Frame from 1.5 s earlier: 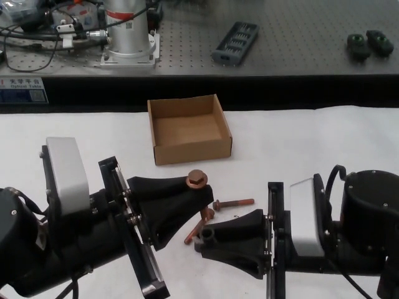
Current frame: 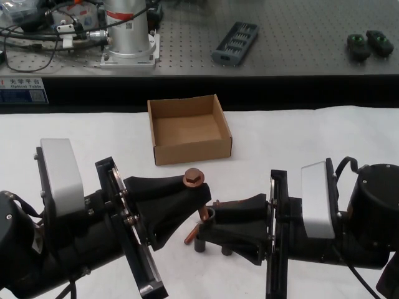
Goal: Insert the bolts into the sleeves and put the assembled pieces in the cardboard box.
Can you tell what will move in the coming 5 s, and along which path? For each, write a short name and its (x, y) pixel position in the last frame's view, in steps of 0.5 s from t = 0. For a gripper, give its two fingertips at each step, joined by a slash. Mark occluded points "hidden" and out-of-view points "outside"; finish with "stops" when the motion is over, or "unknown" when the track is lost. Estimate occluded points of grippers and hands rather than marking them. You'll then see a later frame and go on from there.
copper hex bolt: (198, 192) (200, 194) (202, 195) (206, 206) (208, 214) (208, 217) (208, 221) (211, 216) (226, 193) (244, 149) (243, 109)
black sleeve: (208, 220) (209, 220) (209, 220) (209, 225) (209, 228) (209, 226) (209, 224) (212, 215) (226, 189) (243, 141) (242, 101)
left gripper: (198, 180)/(207, 191) (201, 182)/(209, 193) (203, 185)/(211, 195) (207, 194)/(214, 204) (208, 198)/(216, 212) (204, 192)/(216, 218) (200, 186)/(216, 223) (167, 173)/(185, 205) (118, 157)/(131, 169) (113, 157)/(121, 165) (116, 156)/(124, 165)
right gripper: (208, 211)/(202, 231) (209, 210)/(202, 231) (209, 209)/(202, 231) (209, 213)/(202, 236) (209, 215)/(202, 238) (209, 212)/(203, 235) (209, 210)/(203, 232) (212, 203)/(205, 222) (225, 180)/(218, 195) (240, 136)/(233, 148) (238, 97)/(232, 108)

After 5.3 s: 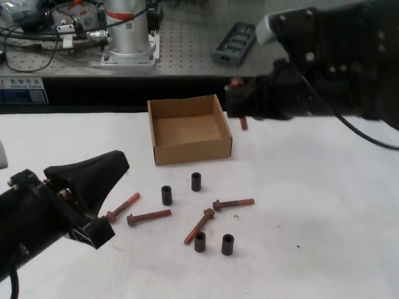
copper hex bolt: (240, 103) (209, 92) (215, 97) (209, 116) (214, 121) (217, 133) (205, 138) (199, 140) stops
black sleeve: (238, 95) (208, 86) hidden (208, 112) (212, 118) (215, 131) (204, 136) (198, 138) stops
cardboard box: (190, 130) (190, 130) (190, 130) (190, 130) (191, 130) (194, 133) (194, 137) stops
left gripper: (119, 154)/(127, 165) (148, 183)/(154, 194) (113, 179)/(119, 188) (113, 179)/(118, 188) (112, 180)/(118, 189) (112, 181)/(118, 189) (112, 181)/(118, 189) (111, 181)/(117, 190) (110, 182)/(115, 191) (110, 185)/(115, 194) (112, 188)/(117, 196)
right gripper: (236, 90)/(229, 102) (206, 82)/(201, 90) (213, 93)/(208, 102) (210, 108)/(203, 111) (215, 115)/(207, 119) (220, 126)/(209, 129) (217, 122)/(202, 124) (218, 98)/(202, 103) (225, 93)/(211, 102) (225, 116)/(211, 126) (227, 124)/(213, 135)

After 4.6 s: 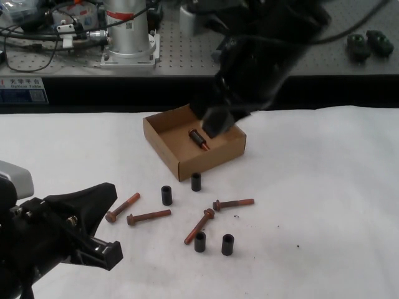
copper hex bolt: (233, 204) (237, 203) (241, 203) (245, 202) (249, 202) (253, 201) (257, 201) (261, 200) (266, 200) (270, 199) (274, 198)
copper hex bolt: (199, 226) (201, 227) (203, 228) (205, 229) (207, 229) (209, 230) (211, 231) (213, 232) (215, 233) (217, 234) (219, 234)
copper hex bolt: (148, 217) (152, 216) (156, 215) (160, 214) (164, 213) (168, 212) (172, 211) (175, 210) (179, 209) (183, 207) (187, 206)
copper hex bolt: (122, 208) (125, 209) (128, 209) (131, 210) (133, 211) (136, 211) (139, 212) (142, 212) (145, 213) (147, 214) (150, 214)
left gripper: (110, 186)/(115, 195) (113, 188)/(118, 197) (115, 190)/(121, 198) (118, 191)/(124, 200) (121, 193)/(127, 202) (124, 195)/(130, 203) (126, 197)/(132, 205) (129, 198)/(135, 206) (132, 200)/(138, 208) (135, 202)/(141, 210) (137, 204)/(144, 211)
right gripper: (224, 120)/(210, 131) (228, 125)/(214, 136) (232, 131)/(217, 142) (235, 136)/(221, 148) (239, 142)/(225, 153) (243, 148)/(228, 159) (246, 153)/(232, 164) (250, 159)/(235, 170) (254, 164)/(239, 176) (257, 170)/(243, 181) (261, 175)/(246, 187)

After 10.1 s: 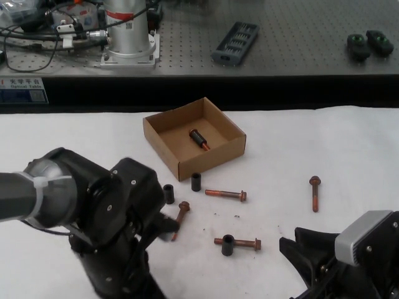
black sleeve: hidden hidden (154, 255) (145, 234) (126, 223) (118, 219) (118, 220) (117, 221) (116, 220) (120, 219) (153, 229)
copper hex bolt: (315, 193) (315, 193) (315, 193) (315, 193) (315, 193) (315, 193) (315, 194) (313, 196) (306, 184) (301, 161) (307, 182)
left gripper: (166, 221)/(175, 228) (173, 244)/(182, 253) (148, 252)/(162, 262) (140, 232)/(154, 240) (122, 221)/(136, 228) (115, 217)/(129, 224) (114, 218)/(129, 225) (113, 219)/(128, 227) (112, 218)/(127, 225) (116, 216)/(132, 225) (150, 225)/(166, 238)
right gripper: (298, 232)/(283, 244) (292, 235)/(274, 247) (318, 198)/(304, 199) (362, 132)/(344, 133) (346, 162)/(322, 162) (336, 181)/(311, 182) (328, 188)/(311, 190) (318, 191)/(308, 194) (308, 179)/(299, 186) (300, 154)/(293, 169) (309, 171)/(299, 183)

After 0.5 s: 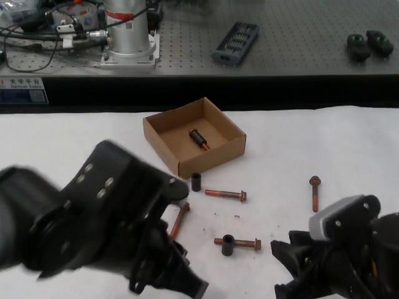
black sleeve: hidden (154, 255) (145, 234) (126, 223) (118, 219) (118, 220) (117, 221) (116, 220) (120, 219) (153, 229) (177, 241)
copper hex bolt: (315, 193) (315, 193) (315, 193) (315, 193) (315, 193) (315, 194) (313, 196) (306, 184) (301, 161) (307, 182) (296, 210)
left gripper: (173, 244)/(182, 253) (148, 252)/(162, 262) (140, 232)/(154, 240) (122, 221)/(136, 228) (115, 217)/(129, 224) (114, 218)/(129, 225) (113, 219)/(128, 227) (112, 218)/(127, 225) (116, 216)/(132, 225) (150, 225)/(166, 238) (174, 237)/(189, 251)
right gripper: (292, 235)/(274, 247) (318, 198)/(304, 199) (362, 132)/(344, 133) (346, 162)/(322, 162) (336, 181)/(311, 182) (328, 188)/(311, 190) (318, 191)/(308, 194) (308, 179)/(299, 186) (300, 154)/(293, 169) (309, 171)/(299, 183) (299, 199)/(290, 216)

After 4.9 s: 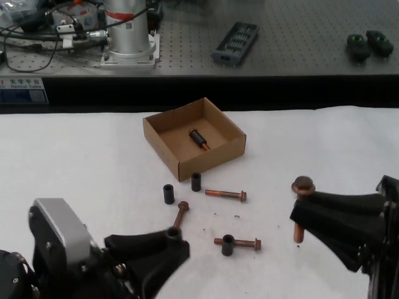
black sleeve: (174, 239) (191, 250) (205, 251) (216, 248) (225, 256) (218, 250) (215, 250) (220, 257) (222, 262) (217, 237) (221, 225)
copper hex bolt: (301, 207) (277, 221) (246, 217) (220, 204) (219, 212) (218, 215) (218, 217) (218, 219) (217, 221) (226, 196) (227, 183)
left gripper: (171, 235)/(186, 249) (189, 245)/(203, 259) (202, 245)/(215, 260) (213, 242)/(226, 258) (223, 250)/(235, 268) (215, 244)/(228, 261) (213, 243)/(226, 260) (218, 251)/(230, 268) (220, 255)/(233, 273) (215, 232)/(227, 248) (219, 220)/(231, 234)
right gripper: (304, 196)/(294, 213) (279, 211)/(270, 228) (248, 207)/(240, 224) (221, 192)/(214, 209) (219, 199)/(213, 217) (219, 201)/(212, 220) (218, 204)/(212, 223) (218, 205)/(211, 224) (217, 207)/(211, 226) (226, 185)/(220, 199) (228, 171)/(222, 185)

